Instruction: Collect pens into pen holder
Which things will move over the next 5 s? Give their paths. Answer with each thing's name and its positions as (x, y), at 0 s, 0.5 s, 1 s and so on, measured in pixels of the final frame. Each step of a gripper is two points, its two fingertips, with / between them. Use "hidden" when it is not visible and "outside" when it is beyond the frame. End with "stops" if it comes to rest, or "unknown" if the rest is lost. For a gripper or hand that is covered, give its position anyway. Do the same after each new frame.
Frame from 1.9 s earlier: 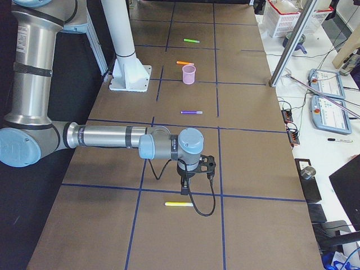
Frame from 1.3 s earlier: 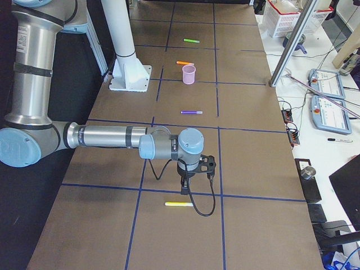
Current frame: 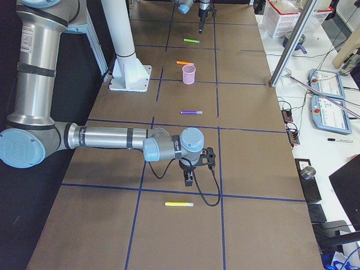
green pen: (191, 40) (191, 40) (191, 40) (192, 40) (195, 40) (198, 40) (199, 44) (200, 50) (199, 56) (196, 63) (193, 69)
robot's left gripper: (200, 32)/(199, 36) (194, 38)/(192, 43) (191, 40)/(189, 45) (190, 43)/(188, 46) (191, 43)/(190, 44) (194, 42)/(194, 43) (203, 43)/(203, 44) (204, 50)/(203, 51) (199, 59)/(198, 60) (196, 62)/(196, 63) (195, 62)/(195, 65)
robot's right gripper: (186, 164)/(187, 182) (184, 164)/(186, 182) (182, 163)/(185, 181) (182, 163)/(184, 180) (181, 163)/(184, 181) (181, 163)/(184, 181) (185, 159)/(190, 176) stops

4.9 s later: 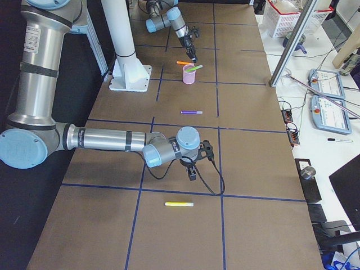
green pen: (194, 69) (191, 71) (189, 73) stops
robot's left gripper: (195, 62)/(195, 64) (197, 59)/(195, 63) (206, 48)/(204, 53) (206, 42)/(204, 47) (205, 42)/(203, 46) (205, 41)/(203, 46) stops
robot's right gripper: (186, 159)/(191, 176) (187, 160)/(192, 177) (195, 171)/(199, 188) (193, 184)/(195, 202) (185, 195)/(184, 214) (182, 198)/(181, 215) (181, 197)/(180, 213) (181, 198)/(180, 211) (181, 201)/(180, 208) (181, 199)/(180, 207) (180, 201)/(180, 205)

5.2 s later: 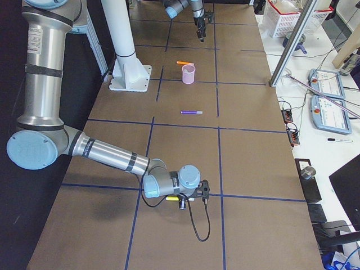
yellow pen: (180, 199) (187, 154) (194, 109) (201, 65) (197, 62) (194, 61) (191, 66) (188, 73) (188, 73) hidden hidden
robot's left gripper: (203, 39)/(201, 44) (203, 39)/(201, 44) (203, 39)/(201, 44) (203, 40)/(201, 44) (203, 40)/(201, 44) (203, 40)/(201, 45) (203, 40)/(201, 45) (202, 42)/(200, 47) (194, 50)/(193, 54) (186, 58)/(185, 63) (183, 61)/(182, 65)
robot's right gripper: (182, 196)/(182, 199) (198, 157)/(199, 160) (208, 103)/(208, 105) (202, 64)/(202, 66) (194, 55)/(195, 58) (193, 60)/(193, 62) (194, 59)/(194, 63) (193, 49)/(194, 60) (196, 53)/(196, 65) (200, 66)/(200, 79) (201, 68)/(201, 82)

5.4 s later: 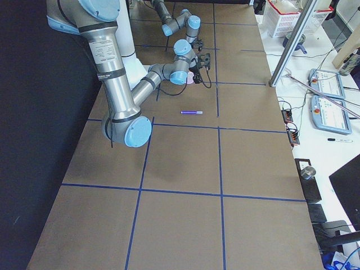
robot's left gripper: (184, 61)/(183, 66) (184, 62)/(183, 66) (184, 63)/(183, 66) (183, 64)/(182, 67) (183, 65)/(182, 67) (184, 65)/(183, 66) (194, 55)/(194, 56) (196, 54)/(196, 55) (195, 60)/(194, 61) (194, 63)/(193, 64) (192, 60)/(191, 65)
robot's right gripper: (201, 69)/(200, 82) (201, 69)/(200, 82) (201, 69)/(200, 82) (201, 69)/(200, 82) (201, 69)/(200, 82) (202, 69)/(201, 82) (204, 71)/(202, 85) (204, 72)/(203, 86) (204, 74)/(203, 87) (204, 74)/(203, 88) (205, 77)/(203, 90)

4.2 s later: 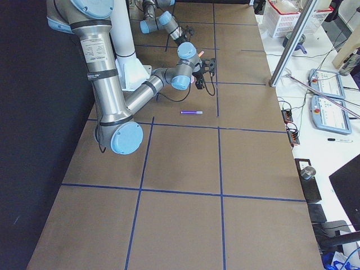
orange pen: (197, 58) hidden hidden hidden hidden (190, 70) (190, 70) (190, 70) hidden (190, 70) (190, 70)
purple pen: (191, 113) (191, 113) (191, 113) (191, 113) (191, 113) (191, 112) (192, 112) (192, 111) (196, 97) (199, 76) (198, 60)
robot's left gripper: (195, 62)/(194, 62) (193, 62)/(192, 65) (192, 57)/(190, 62) (195, 54)/(194, 58) (197, 52)/(196, 57) stops
robot's right gripper: (204, 74)/(203, 87) (204, 75)/(203, 88) (208, 83)/(206, 97) (208, 102)/(207, 114) (198, 105)/(197, 116) (194, 108)/(192, 116) (192, 110)/(191, 116) (193, 111)/(192, 113) (195, 101)/(195, 103) (199, 75)/(199, 77) (201, 59)/(200, 61)

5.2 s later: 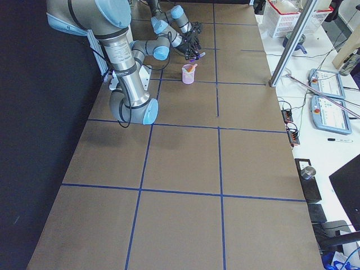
purple pen: (197, 57) (192, 63) (188, 69) hidden hidden hidden hidden hidden (188, 69) stops
robot's left gripper: (199, 51)/(197, 57) (199, 52)/(197, 57) (199, 52)/(197, 57) (200, 50)/(198, 56) (201, 41)/(198, 48) (203, 26)/(199, 32) (199, 9)/(196, 14) (192, 2)/(190, 6) outside/(189, 4) outside/(188, 2) outside
robot's right gripper: (198, 57)/(198, 59) (193, 60)/(193, 62) (193, 60)/(193, 66) (191, 53)/(190, 65) (198, 73)/(199, 84) (204, 103)/(206, 116) (204, 143)/(208, 159) (193, 174)/(198, 193) (182, 190)/(183, 211) (181, 190)/(181, 211) (184, 177)/(186, 197)

